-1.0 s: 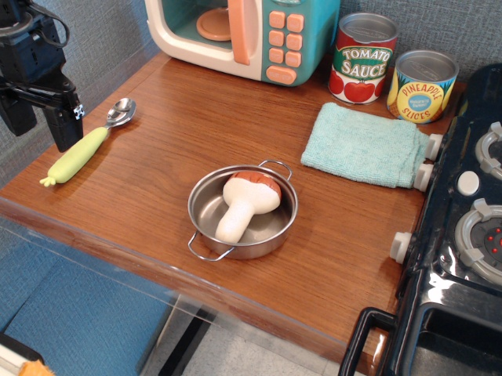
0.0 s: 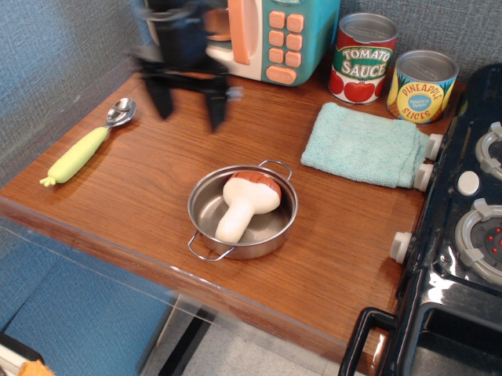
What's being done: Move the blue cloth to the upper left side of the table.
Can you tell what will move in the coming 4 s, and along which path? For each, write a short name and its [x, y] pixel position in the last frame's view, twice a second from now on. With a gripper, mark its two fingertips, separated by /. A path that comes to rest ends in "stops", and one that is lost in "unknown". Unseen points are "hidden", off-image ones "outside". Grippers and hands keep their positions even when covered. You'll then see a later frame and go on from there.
light blue cloth: [366, 146] [366, 146] [366, 146] [350, 140] [280, 126] [236, 114] [207, 106] stops
black robot gripper: [165, 118]/[216, 131] [293, 126]/[350, 137] [357, 151]/[411, 164] [342, 146]/[392, 162] [272, 131]/[316, 146] [228, 117]/[269, 130] [198, 109]/[237, 120] [192, 91]/[233, 102] [192, 81]/[233, 99]

